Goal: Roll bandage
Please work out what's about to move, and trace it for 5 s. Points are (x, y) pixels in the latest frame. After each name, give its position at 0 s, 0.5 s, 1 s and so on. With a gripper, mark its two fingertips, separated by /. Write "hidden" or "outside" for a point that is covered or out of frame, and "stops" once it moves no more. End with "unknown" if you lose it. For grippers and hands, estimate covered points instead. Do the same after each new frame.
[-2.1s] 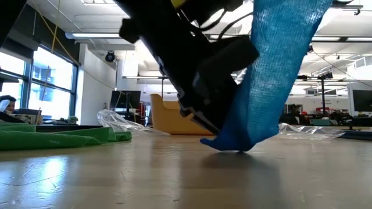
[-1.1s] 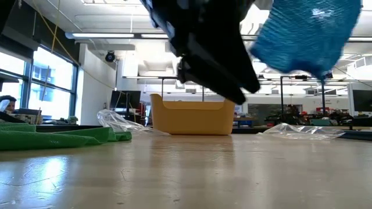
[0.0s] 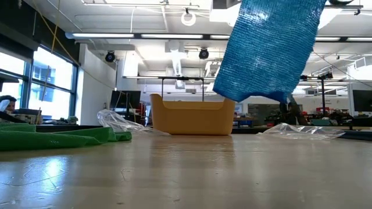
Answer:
blue mesh bandage: (271, 46) (288, 54) (307, 93) (316, 107) (329, 102) (342, 98) hidden (363, 121) hidden hidden (355, 84)
robot's left gripper: outside outside outside outside (349, 90)/outside outside outside outside outside outside outside
robot's right gripper: outside outside outside (306, 32)/(306, 32) outside outside outside outside outside outside outside

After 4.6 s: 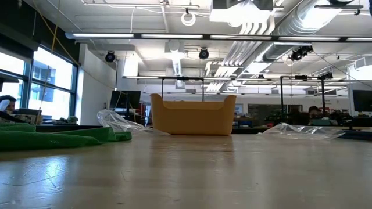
blue mesh bandage: hidden (355, 84) (362, 142) (366, 159) (343, 113) (318, 69) (325, 57) (343, 42) (362, 27) hidden hidden
robot's left gripper: outside outside outside outside outside outside outside outside outside outside (329, 23)/(330, 22)
robot's right gripper: outside outside outside outside outside outside/(361, 80) (351, 95)/(317, 98) (362, 66)/(317, 76) outside outside outside

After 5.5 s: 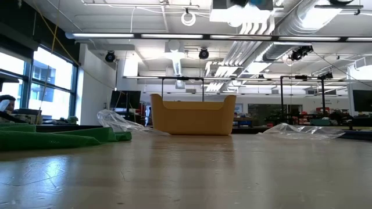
blue mesh bandage: hidden (323, 46) (321, 64) (320, 81) (321, 87) (322, 92) (323, 96) (325, 96) (319, 75) (323, 90) (326, 106)
robot's right gripper: outside (263, 83)/(263, 83) (263, 115)/(263, 115) (262, 120)/(262, 122) (272, 96)/(269, 99) (280, 124)/(273, 125) (296, 104)/(288, 123) (292, 120)/(285, 129) (309, 85)/(294, 97) (300, 106)/(285, 113) (358, 119)/(327, 123)

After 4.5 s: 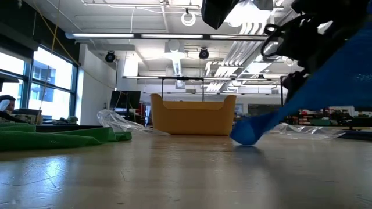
blue mesh bandage: (323, 90) (326, 106) (328, 115) (327, 105) (324, 95) (319, 100) (314, 105) (314, 112) (322, 125) (329, 135) (327, 124)
robot's right gripper: (300, 106)/(285, 113) (358, 119)/(327, 123) (307, 115)/(289, 114) (283, 145)/(278, 141) (274, 98)/(274, 98) (276, 115)/(276, 115) (275, 107)/(275, 107) (287, 125)/(276, 122) (307, 114)/(290, 113) (310, 120)/(295, 118) (287, 135)/(287, 134)

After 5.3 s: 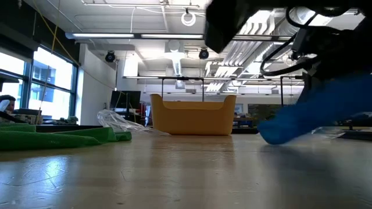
blue mesh bandage: (320, 107) (325, 81) (330, 92) hidden hidden (276, 125) (285, 133) (301, 146) (317, 160) (317, 142) (317, 124)
robot's left gripper: outside outside outside outside outside (236, 29)/(237, 29) (322, 162)/(324, 163) (339, 169)/(340, 170) outside outside outside
robot's right gripper: (293, 118)/(292, 118) (277, 114)/(277, 114) (257, 119)/(257, 119) (252, 120)/(252, 120) (263, 43)/(263, 43) (287, 45)/(287, 45) (289, 97)/(283, 100) (309, 146)/(285, 148) (267, 151)/(267, 151) (256, 141)/(256, 141) (266, 116)/(266, 116)

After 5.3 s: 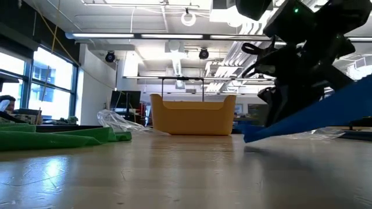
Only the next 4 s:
blue mesh bandage: (317, 113) (317, 148) (321, 132) (321, 121) (320, 121) (318, 121) (313, 126) (311, 137) (319, 144)
robot's right gripper: (272, 134)/(266, 134) (289, 131)/(275, 131) (289, 146)/(284, 145) (280, 88)/(280, 88) (269, 96)/(269, 96) (253, 130)/(253, 130) (254, 138)/(254, 137) (263, 101)/(260, 101) (333, 72)/(314, 77)

